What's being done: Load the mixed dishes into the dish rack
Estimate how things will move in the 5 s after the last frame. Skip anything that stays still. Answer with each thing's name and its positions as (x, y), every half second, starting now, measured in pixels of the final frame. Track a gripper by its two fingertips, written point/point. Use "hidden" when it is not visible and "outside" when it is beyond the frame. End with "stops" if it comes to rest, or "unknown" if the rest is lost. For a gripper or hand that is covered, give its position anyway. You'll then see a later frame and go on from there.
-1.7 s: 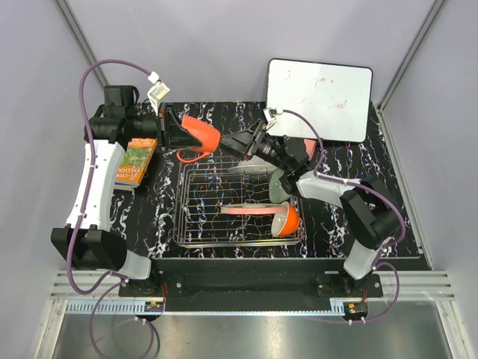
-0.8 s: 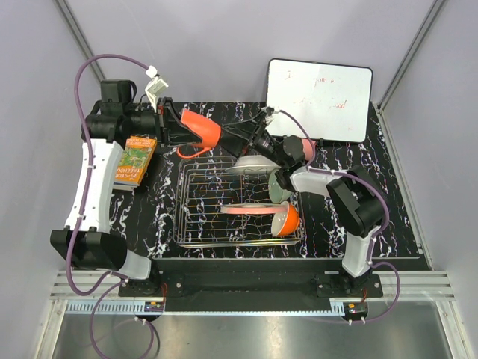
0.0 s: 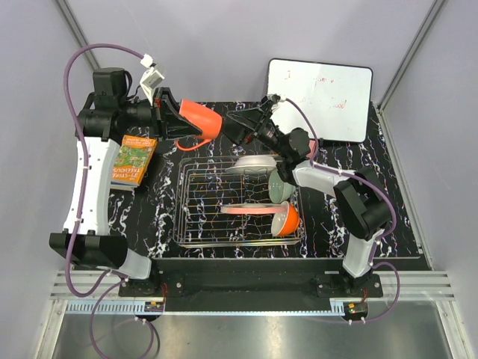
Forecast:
orange mug: (200, 121) (205, 124) (209, 126) (209, 131) (204, 131) (198, 151) (198, 170) (202, 182) stops
robot's left gripper: (203, 128)/(202, 130) (207, 129)/(207, 131) (213, 131)/(212, 133) (212, 128)/(211, 136) (169, 113)/(173, 127) (158, 148)/(170, 156) (144, 152)/(159, 159) (140, 153)/(155, 160) (138, 154)/(153, 161) stops
robot's right gripper: (227, 113)/(217, 124) (217, 113)/(208, 122) (206, 117)/(198, 124) (204, 122)/(199, 127) (201, 134)/(211, 136) (183, 146)/(202, 141) (188, 172)/(206, 162) (193, 185)/(211, 175) (193, 188)/(210, 178) stops

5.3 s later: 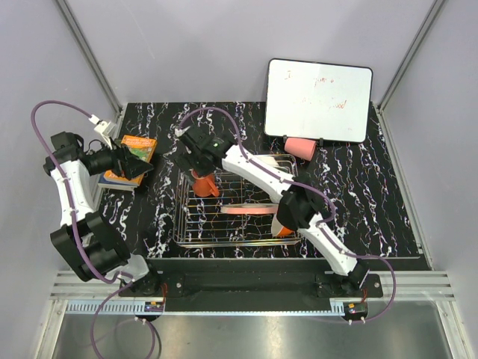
pink cup: (300, 148) (300, 148) (300, 148) (300, 148) (299, 148) (300, 132) (292, 112) (227, 135) (212, 137) (208, 134) (204, 131)
robot's left gripper: (139, 158)/(152, 165) (138, 156)/(152, 163) (138, 156)/(151, 163) (139, 163)/(153, 167) (137, 170)/(151, 173) (124, 168)/(144, 172) (147, 134)/(157, 137) (162, 137)/(164, 136) (159, 157)/(161, 153) (170, 147)/(175, 144) (177, 141)/(185, 137)
robot's right gripper: (192, 181)/(212, 168) (212, 145)/(235, 135) (315, 120)/(334, 132) (310, 140)/(325, 152) (299, 144)/(309, 154) (298, 144)/(298, 144) (298, 106)/(298, 106) (233, 132)/(233, 132) (217, 135)/(217, 135) (216, 135)/(216, 135) (209, 131)/(209, 131)

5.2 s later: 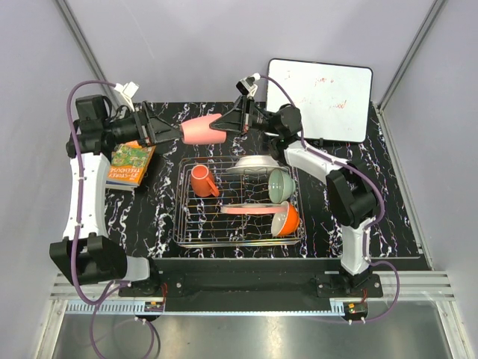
pink cup: (203, 130) (200, 131) (197, 132) (197, 134) (192, 153) (182, 184) (188, 203) (193, 212) (198, 213) (201, 216) (204, 219)
robot's left gripper: (176, 137)/(184, 133) (181, 136)/(184, 130) (188, 134)/(189, 130) (190, 136)/(190, 133) (175, 140)/(182, 142) (169, 175)/(181, 185) (181, 203)/(192, 216) (194, 200)/(204, 212) (196, 198)/(206, 210) (198, 207)/(208, 219) (198, 207)/(209, 218)
robot's right gripper: (208, 128)/(208, 128) (208, 126)/(208, 126) (201, 131)/(201, 131) (201, 132)/(201, 132) (231, 131)/(227, 141) (263, 112)/(266, 115) (268, 127)/(279, 135) (276, 132)/(290, 139) (275, 137)/(290, 144) (275, 139)/(290, 146) (275, 141)/(290, 147)

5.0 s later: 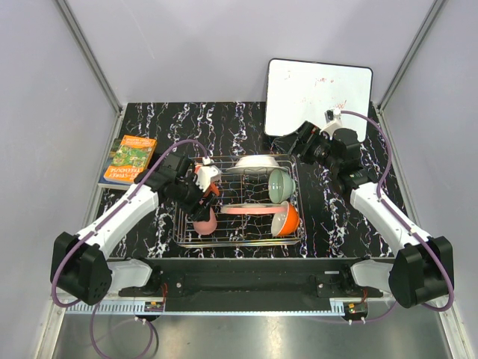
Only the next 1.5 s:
robot's left gripper: (198, 207)/(209, 218) (192, 195)/(208, 213) (179, 160)/(199, 180) unknown
robot's right gripper: (275, 141)/(290, 147) (275, 142)/(291, 148) (281, 148)/(299, 154) unknown

